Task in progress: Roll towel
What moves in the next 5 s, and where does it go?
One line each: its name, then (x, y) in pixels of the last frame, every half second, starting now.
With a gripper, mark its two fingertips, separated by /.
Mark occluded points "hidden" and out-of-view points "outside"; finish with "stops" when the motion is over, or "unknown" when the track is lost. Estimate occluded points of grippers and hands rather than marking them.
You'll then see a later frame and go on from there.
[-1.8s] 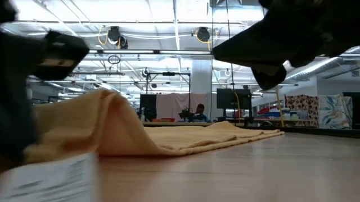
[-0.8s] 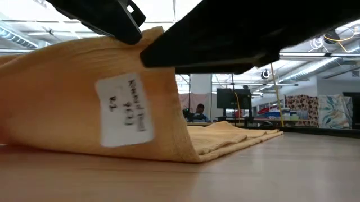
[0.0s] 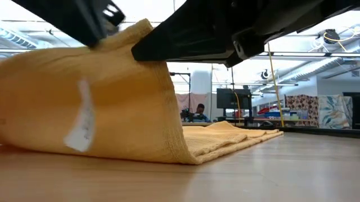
yellow kitchen towel: (107, 105) (112, 116) (121, 120) (128, 114) (177, 82) (222, 77) (205, 86) (200, 115) (209, 145) (214, 153) (214, 159)
robot's left gripper: (106, 48)/(95, 42) outside outside outside outside outside (37, 57)/(33, 55) (52, 95)/(48, 94) (93, 117)/(90, 116) (119, 124)/(117, 122) (139, 109)/(125, 94)
robot's right gripper: (137, 52)/(138, 52) (153, 78)/(153, 78) (167, 79)/(167, 79) (167, 82)/(167, 82) (249, 24)/(249, 24) outside outside outside outside outside outside

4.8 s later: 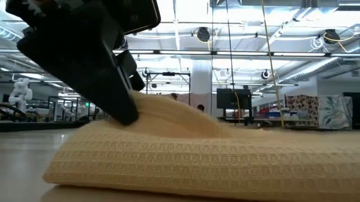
yellow kitchen towel: (214, 159) (215, 160) (216, 162) (218, 163) (227, 162) (230, 155) (222, 143) (214, 131) (215, 135) (194, 99) (188, 137)
robot's left gripper: (134, 120)/(128, 115) (132, 52)/(102, 21) (111, 49)/(14, 37) (131, 135)/(62, 175) (123, 164)/(120, 166) (128, 156)/(128, 156) (102, 57)/(101, 56) (105, 131)/(104, 131) (34, 125)/(31, 123) outside outside

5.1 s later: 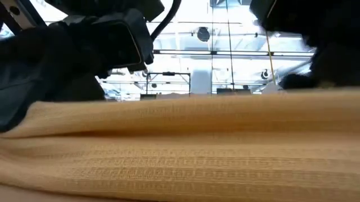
yellow kitchen towel: (188, 149) (195, 145) (202, 142) (208, 138) (207, 140) (202, 151) (197, 155) (183, 150) (185, 152) (187, 156) (184, 155)
robot's left gripper: outside (29, 142)/(27, 141) (28, 149)/(27, 147) (47, 148)/(47, 147) (53, 148)/(52, 147) (55, 147)/(54, 146) (66, 144)/(59, 131) (109, 37)/(92, 16) (65, 97)/(59, 98) (78, 140)/(76, 141) (53, 115)/(46, 116)
robot's right gripper: outside outside outside outside (290, 63)/(288, 64) (265, 122)/(265, 122) (264, 182)/(264, 182) (270, 191)/(270, 191) (271, 192)/(271, 192) (271, 193)/(271, 193) (273, 194)/(273, 194)

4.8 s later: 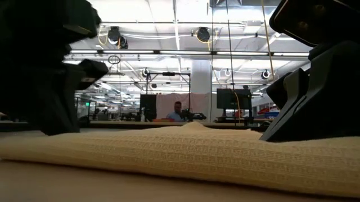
yellow kitchen towel: (186, 157) (183, 154) (183, 154) (185, 155) (204, 149) (205, 147) (199, 145) (191, 142) (184, 139) (178, 140) (177, 141)
robot's left gripper: (68, 144)/(66, 145) (31, 56)/outside (62, 120)/outside (54, 159)/outside (52, 161)/(49, 162) (58, 147)/(56, 147) (52, 146)/(50, 145) (17, 120)/(13, 116) (26, 125)/outside (60, 48)/outside (93, 123)/(18, 134)
robot's right gripper: (271, 193)/(271, 193) (275, 197)/(275, 197) (275, 197)/(275, 197) (274, 197)/(274, 197) (322, 116)/(302, 117) outside (330, 186)/(279, 146) (312, 187)/(309, 186) (310, 175)/(308, 175) (284, 166)/(283, 167) (288, 167)/(286, 168)

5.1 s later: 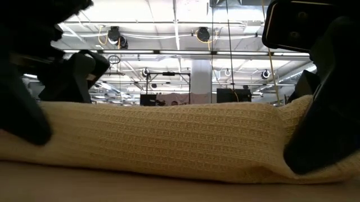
yellow kitchen towel: (177, 141) (180, 125) (175, 129) (174, 133) (168, 133) (160, 133) (160, 134) (160, 135) (162, 136) (180, 125) (187, 124)
robot's left gripper: (89, 128)/(39, 134) (54, 115)/(52, 114) (65, 133)/(65, 133) (83, 131)/(83, 131) (78, 132)/(77, 130) (78, 108)/(71, 97) (88, 29)/(37, 8) (99, 101)/(47, 139) (91, 142)/(68, 156) (94, 121)/(90, 120) (112, 113)/(111, 111)
robot's right gripper: (289, 168)/(288, 169) (322, 131)/(298, 138) outside/(299, 51) (251, 138)/(229, 108) (229, 163)/(225, 140) (230, 171)/(229, 167) (232, 174)/(232, 174) (233, 187)/(233, 187) (231, 186)/(231, 186) (286, 117)/(263, 114) (285, 93)/(257, 77)

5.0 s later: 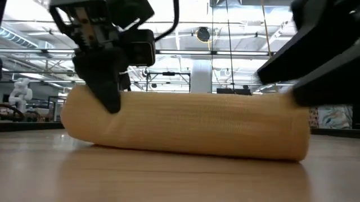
yellow kitchen towel: (187, 124) (174, 128) (170, 131) (167, 133) (168, 135) (173, 138) (181, 138) (193, 129) (189, 125) (179, 128) (159, 132)
robot's left gripper: (112, 113)/(111, 111) (108, 115)/(108, 113) (109, 120)/(101, 106) (121, 45)/(98, 25) (100, 105)/(66, 119) (99, 137)/(72, 153) (76, 145)/(74, 146) (89, 113)/(88, 112) (93, 119)/(93, 118) (98, 131)/(97, 130) (95, 139)/(94, 138)
robot's right gripper: (285, 93)/(257, 77) (222, 148)/(224, 127) (223, 161)/(225, 153) (227, 165)/(228, 163) (229, 179)/(230, 177) (227, 178)/(228, 176) (250, 162)/(242, 155) (357, 58)/(294, 59) (282, 128)/(263, 95) (225, 126)/(223, 101) (205, 149)/(209, 142)

